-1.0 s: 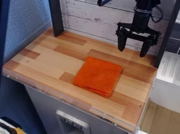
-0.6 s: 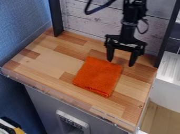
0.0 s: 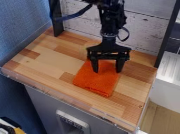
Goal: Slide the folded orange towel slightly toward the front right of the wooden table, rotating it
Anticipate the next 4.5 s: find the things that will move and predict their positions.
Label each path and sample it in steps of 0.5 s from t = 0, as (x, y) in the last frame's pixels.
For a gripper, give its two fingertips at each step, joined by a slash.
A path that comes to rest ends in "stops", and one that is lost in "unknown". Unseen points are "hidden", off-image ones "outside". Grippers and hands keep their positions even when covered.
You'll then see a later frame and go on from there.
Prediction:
folded orange towel: (98, 76) (98, 76) (98, 77) (100, 80) (102, 85) (105, 84) (109, 83) stops
black robot gripper: (96, 73)/(118, 72) (92, 77)/(110, 76) (94, 81)/(101, 81) (95, 85)/(98, 85) (95, 89)/(99, 90) (97, 86)/(101, 86) (100, 82)/(103, 83) (87, 61)/(101, 65) (74, 46)/(94, 52) (69, 40)/(89, 46)

